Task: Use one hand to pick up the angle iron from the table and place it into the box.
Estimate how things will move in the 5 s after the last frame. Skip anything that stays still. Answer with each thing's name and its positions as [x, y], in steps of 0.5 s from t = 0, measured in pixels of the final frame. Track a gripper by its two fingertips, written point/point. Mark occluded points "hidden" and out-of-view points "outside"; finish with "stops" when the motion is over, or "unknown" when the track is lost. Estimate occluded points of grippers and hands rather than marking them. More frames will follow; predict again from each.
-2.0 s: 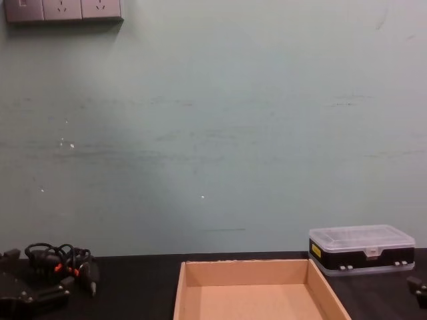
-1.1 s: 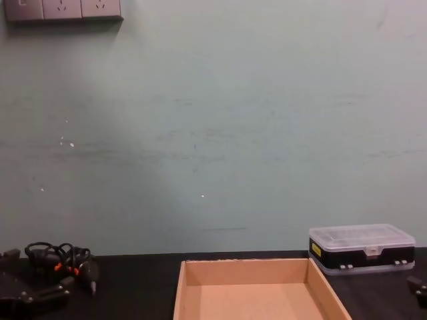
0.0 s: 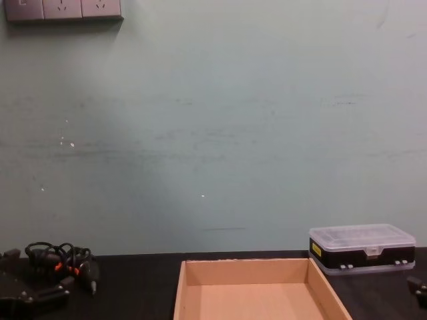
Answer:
robot's right gripper: [413, 285]/outside [413, 277]/outside [420, 274]/outside outside outside outside outside outside outside outside outside

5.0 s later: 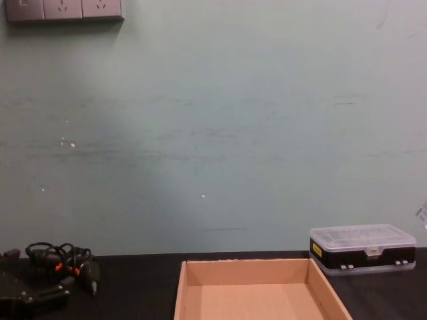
silver angle bracket: hidden hidden hidden [358, 293] [324, 271] [310, 287] [300, 303] [297, 313] [296, 318] stops
robot's right gripper: outside outside outside [328, 294]/[339, 272] [296, 268]/[310, 253] [279, 284]/[293, 270] [273, 304]/[287, 290] [271, 311]/[287, 295] [267, 297]/[298, 269] [278, 258]/[312, 230] [307, 261]/[342, 229]

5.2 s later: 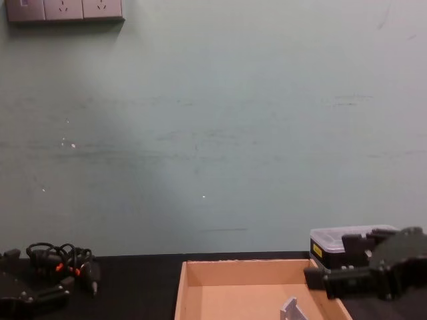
robot's right gripper: [310, 279]/[345, 245] outside/[335, 315] outside outside outside outside outside outside outside [269, 281]/[286, 265] [232, 283]/[249, 269]

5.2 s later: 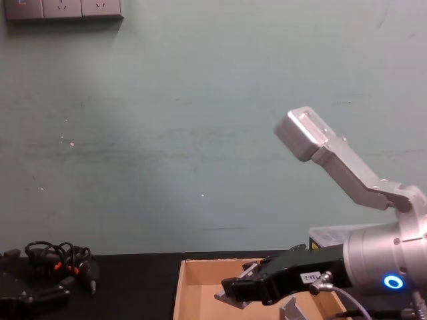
silver angle bracket: [241, 288] [234, 294] [234, 307] [235, 312] [238, 315] [240, 318] stops
robot's right gripper: [228, 288]/[245, 274] [221, 294]/[237, 281] [219, 310]/[236, 296] [218, 317]/[237, 301] [213, 309]/[248, 279] [223, 282]/[258, 248] [228, 297]/[254, 249] outside outside outside outside

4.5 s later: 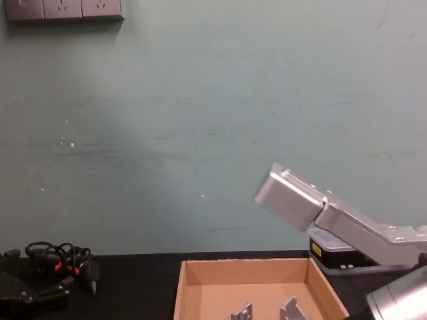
silver angle bracket: hidden hidden hidden hidden hidden hidden [270, 256] [272, 259] [273, 263] [275, 267] [272, 279]
robot's right gripper: outside outside outside outside outside outside [257, 269]/[261, 263] [295, 227]/[300, 223] [289, 242]/[294, 238] [276, 260]/[281, 257] [272, 270]/[277, 266]

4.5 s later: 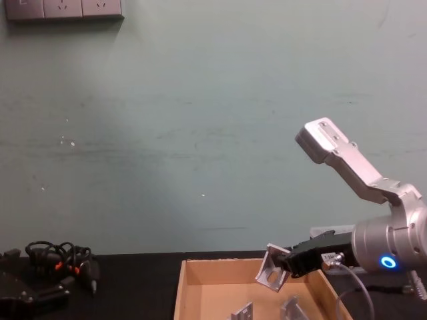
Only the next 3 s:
silver angle bracket: [275, 267] [272, 279] [270, 291] [269, 295] stops
robot's right gripper: [276, 260]/[281, 257] [272, 270]/[277, 266] [270, 277]/[276, 273] [264, 269]/[286, 254] [291, 256]/[331, 229] [342, 265]/[387, 235] [350, 268]/[395, 239]

